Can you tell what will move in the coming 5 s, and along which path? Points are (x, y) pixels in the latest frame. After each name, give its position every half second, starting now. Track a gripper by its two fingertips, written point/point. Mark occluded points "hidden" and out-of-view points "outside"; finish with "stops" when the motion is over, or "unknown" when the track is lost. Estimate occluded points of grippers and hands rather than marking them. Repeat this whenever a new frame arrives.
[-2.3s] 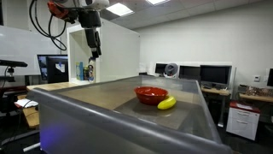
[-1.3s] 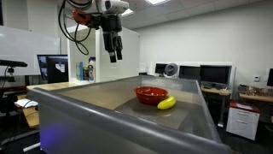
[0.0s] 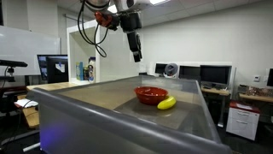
gripper: (138, 62)/(140, 59) (145, 76)/(146, 72) (146, 91)/(148, 85) (147, 97)/(148, 91) (147, 101)/(150, 92) (149, 103)/(155, 93) (149, 103)/(158, 94) (151, 102)/(161, 94) (153, 101)/(165, 93) (155, 105)/(166, 96) (154, 105)/(166, 97)

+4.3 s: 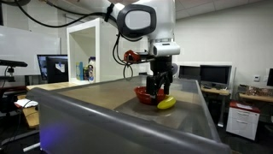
gripper: (155, 103)/(166, 95) (155, 105)/(166, 97) (153, 103)/(164, 96) (150, 102)/(159, 95) (149, 104)/(158, 97) (159, 99)/(162, 92) (161, 99)/(158, 92) (156, 104)/(148, 97) (155, 109)/(143, 101) (154, 108)/(145, 102) (149, 104)/(145, 101)

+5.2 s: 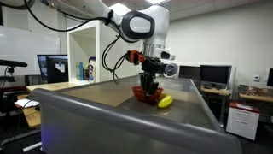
red bowl: (147, 94) (138, 89) (140, 83) (142, 74) (140, 59) (135, 45) (133, 31) (131, 16) (128, 4) (121, 1) (112, 2)
yellow banana: (165, 101) (153, 97) stops
gray plastic bin: (132, 118) (145, 119) stops
gripper: (146, 101)/(144, 99) (140, 94)/(140, 94) (140, 90)/(140, 90) (143, 78)/(143, 77) (138, 64)/(138, 63) (133, 47)/(133, 47) (131, 28)/(131, 28) (130, 11)/(131, 11) outside outside outside

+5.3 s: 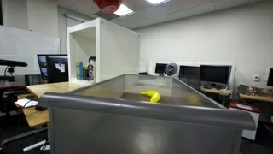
red bowl: (107, 3) (104, 7) (101, 10) (100, 11) (101, 14) (103, 16) stops
gripper: outside/(109, 0) (105, 6)/(105, 6) (103, 10)/(103, 10) (103, 12)/(103, 12) (105, 16)/(105, 16) (106, 18)/(106, 17) (108, 17)/(106, 17) (108, 12)/(106, 12) (111, 4)/(108, 3) outside outside

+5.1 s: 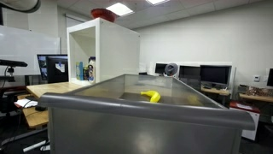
gripper: outside outside/(129, 3) outside/(116, 5) outside/(96, 8) outside/(90, 16) outside/(89, 19) outside/(84, 13) outside/(73, 11) outside/(59, 10) (30, 4)/(46, 20) (3, 29)/(25, 38)

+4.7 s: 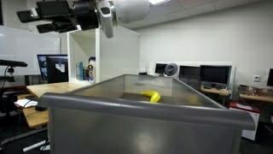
gripper: (19, 17)/(37, 30) outside/(16, 43) outside/(9, 50) outside/(9, 54) outside/(2, 56) outside outside outside/(20, 68) (56, 59)/(64, 62) (98, 51)/(97, 54) (125, 43)/(118, 47)

